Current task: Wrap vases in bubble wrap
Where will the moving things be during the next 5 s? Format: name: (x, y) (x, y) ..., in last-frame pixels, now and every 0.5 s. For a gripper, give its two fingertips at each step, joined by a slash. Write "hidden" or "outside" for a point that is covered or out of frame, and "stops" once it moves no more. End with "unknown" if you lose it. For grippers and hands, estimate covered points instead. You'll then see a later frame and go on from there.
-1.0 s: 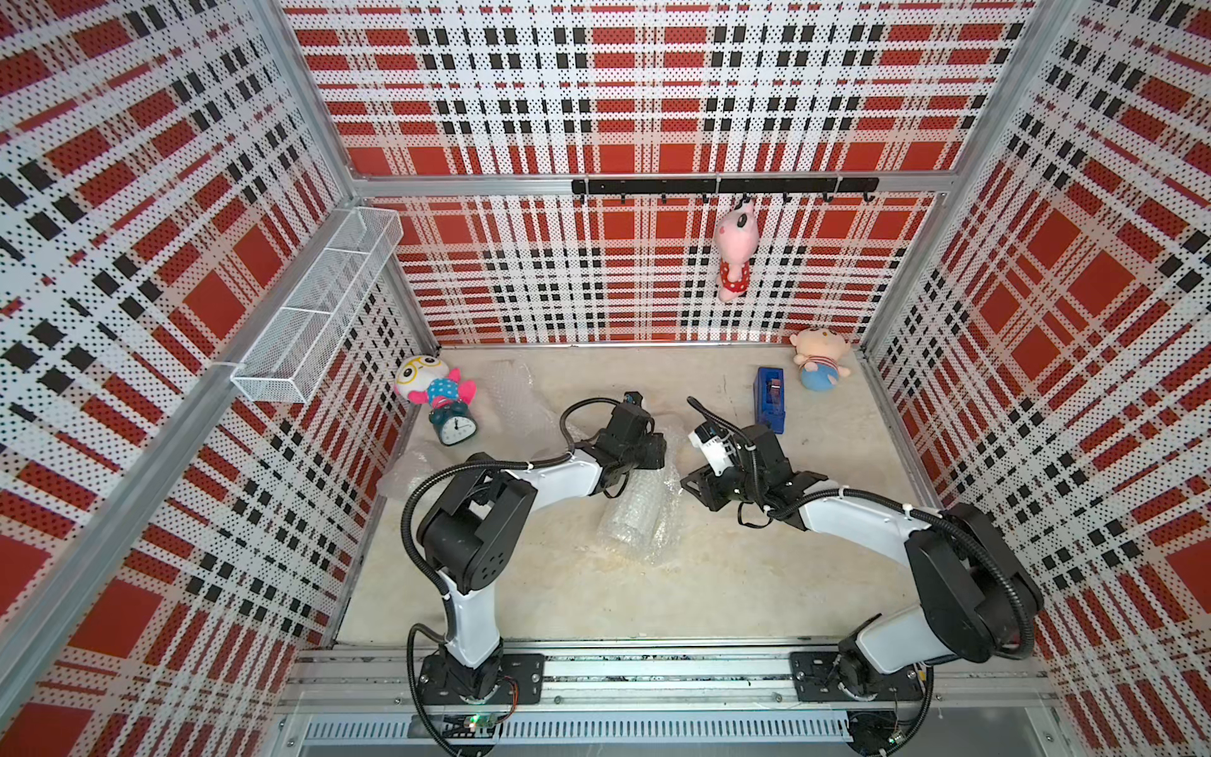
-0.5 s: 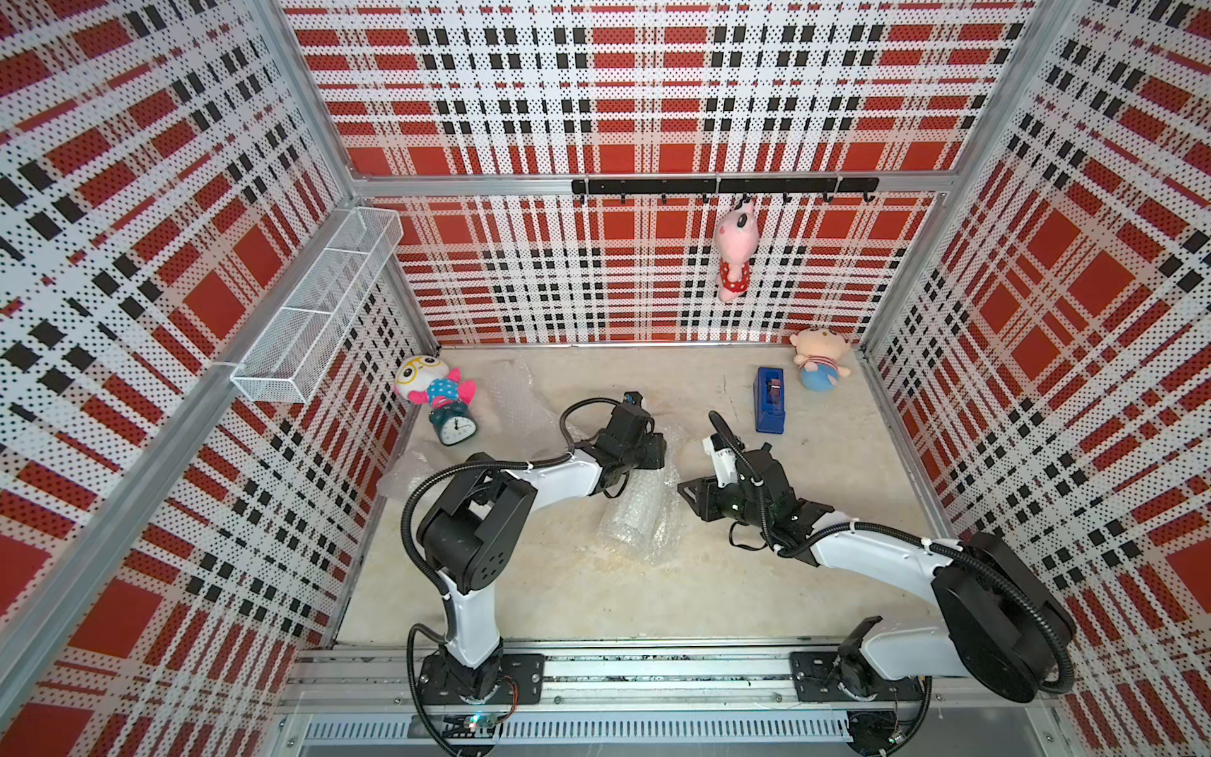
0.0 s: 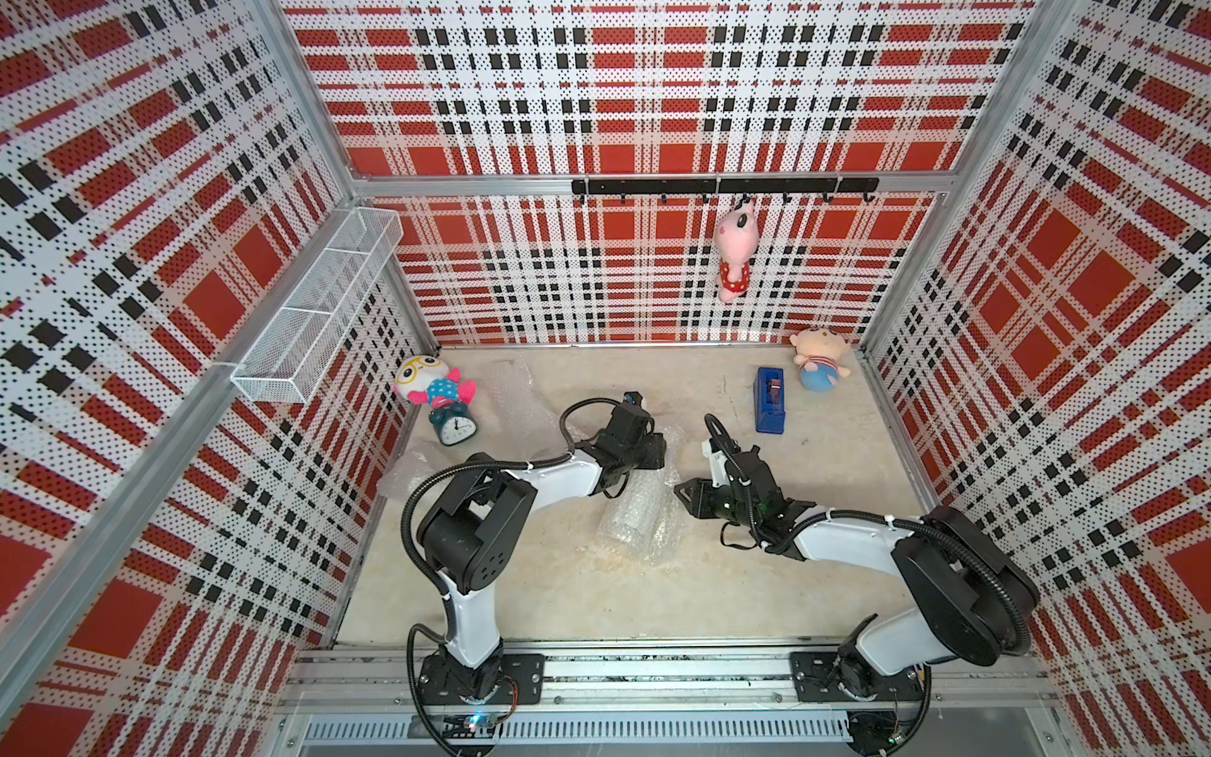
bubble-wrapped vase: (647, 503) (647, 503) (646, 502) (644, 501) (640, 500) (642, 501) (643, 502) (646, 499) (634, 472) (606, 433) (601, 426)
robot's left gripper: (639, 445)/(665, 446) (640, 445)/(665, 446) (640, 445)/(665, 446) (639, 445)/(665, 445) (638, 445)/(663, 445) (637, 445)/(662, 444) (636, 444)/(661, 444) (631, 444)/(656, 441) (610, 429)/(635, 423) (569, 393)/(596, 381) (568, 392)/(605, 377)
robot's right gripper: (675, 490)/(685, 490) (666, 481)/(672, 481) (655, 475)/(670, 477) (649, 475)/(670, 478) (649, 474)/(675, 478) (666, 479)/(686, 483) (660, 482)/(662, 483) (677, 467)/(698, 468) (712, 461)/(740, 462) (721, 471)/(750, 472) (723, 472)/(755, 473)

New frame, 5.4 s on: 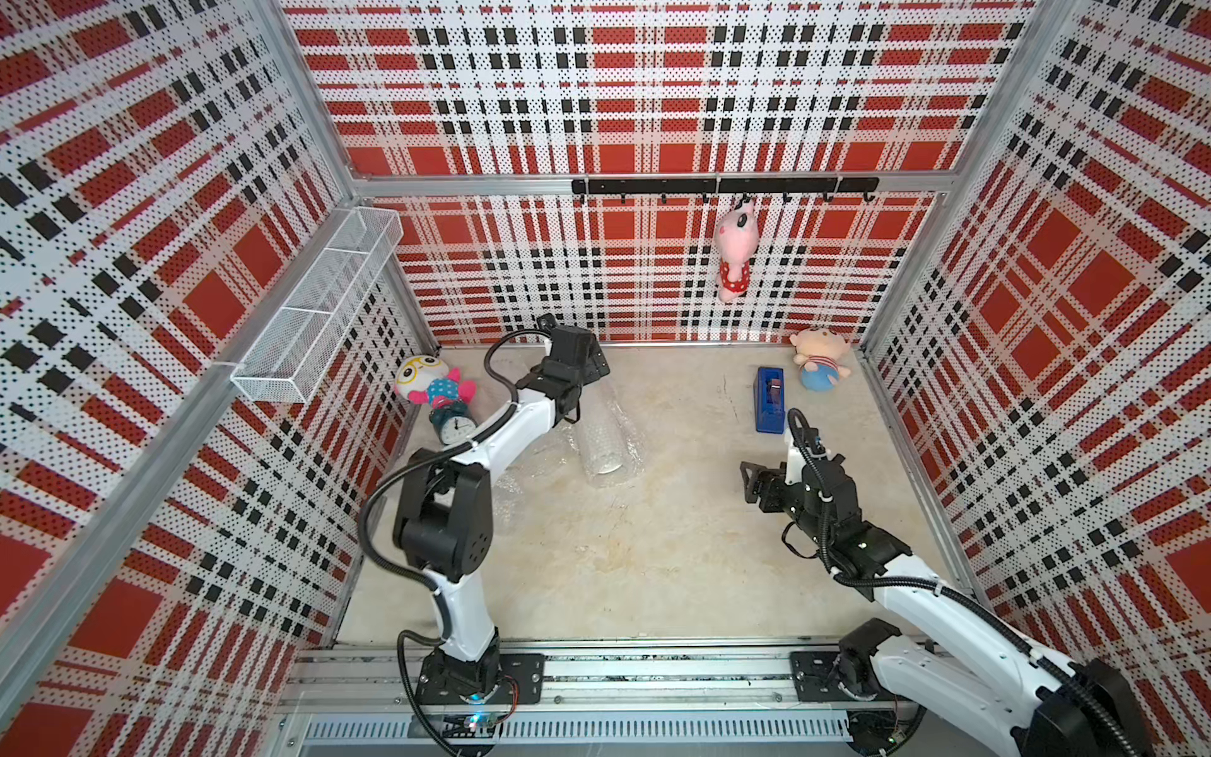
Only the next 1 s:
robot's left gripper: (555, 370)/(596, 354) (462, 461)/(509, 436) (439, 473)/(486, 453)
robot's right gripper: (744, 465)/(781, 465) (803, 460)/(855, 468) (802, 452)/(853, 455)

